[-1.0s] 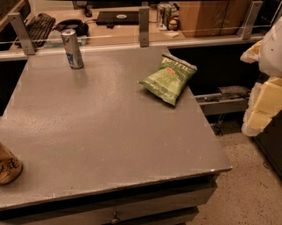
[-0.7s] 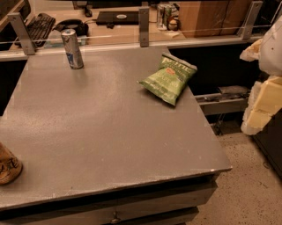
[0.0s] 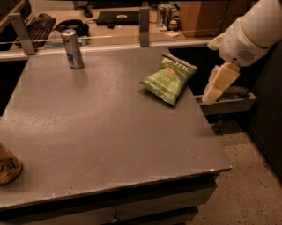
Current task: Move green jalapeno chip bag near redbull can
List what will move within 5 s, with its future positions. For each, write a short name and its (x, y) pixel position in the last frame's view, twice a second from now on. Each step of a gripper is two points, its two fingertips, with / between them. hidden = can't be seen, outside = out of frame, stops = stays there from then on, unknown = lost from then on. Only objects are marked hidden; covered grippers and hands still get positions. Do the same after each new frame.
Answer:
green jalapeno chip bag: (169, 79) (169, 79) (169, 79) (163, 77) (166, 64) (163, 52) (144, 50) (125, 48) (108, 50) (103, 54) (102, 56)
robot gripper: (206, 101)/(209, 46) (180, 92)/(186, 49) (159, 87)/(166, 61) (157, 80)/(160, 67) (161, 64)/(162, 55) (159, 51)/(159, 42) (139, 49)/(139, 40) (120, 46)/(120, 38) (104, 48)/(104, 40) (98, 52)/(98, 44) (94, 56)/(96, 42)

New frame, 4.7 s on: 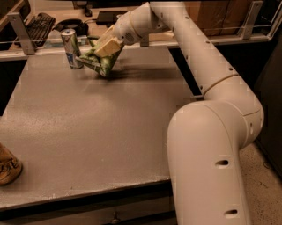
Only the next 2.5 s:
robot gripper: (96, 53)/(96, 45) (94, 57)/(97, 40) (92, 60)/(97, 34) (102, 57)/(109, 24) (113, 54)/(120, 14) (120, 52)/(128, 7)

